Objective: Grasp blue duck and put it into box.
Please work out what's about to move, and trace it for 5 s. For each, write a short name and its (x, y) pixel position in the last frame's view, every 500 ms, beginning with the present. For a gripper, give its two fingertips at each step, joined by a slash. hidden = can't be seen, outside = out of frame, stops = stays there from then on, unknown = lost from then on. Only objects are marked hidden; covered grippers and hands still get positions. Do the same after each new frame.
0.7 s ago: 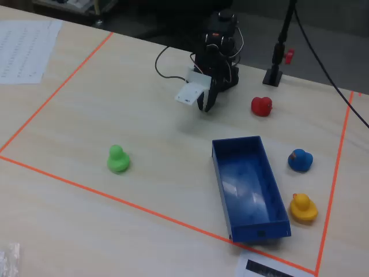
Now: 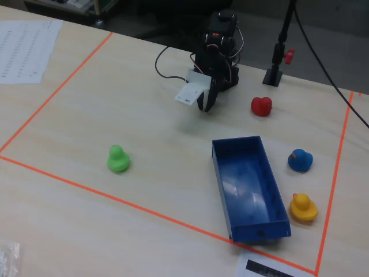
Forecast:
blue rubber duck: (300, 160) (300, 160) (300, 160) (300, 160) (300, 160) (300, 160) (300, 160) (300, 160) (301, 161) (299, 160) (293, 156)
gripper: (202, 111)/(204, 111) (202, 111)/(204, 111) (202, 111)/(204, 111) (202, 111)/(204, 111) (202, 111)/(203, 111) (221, 93)/(246, 98) (275, 120)/(306, 121) (291, 144)/(322, 144) (293, 153)/(323, 153) (291, 160)/(318, 160) (286, 157)/(291, 157)

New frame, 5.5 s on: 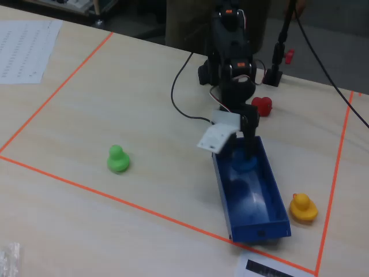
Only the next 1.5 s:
blue rubber duck: (244, 161) (230, 176) stops
gripper: (237, 157)/(245, 159) (206, 129)/(213, 130) (190, 117)/(190, 117) (197, 109)/(198, 109)

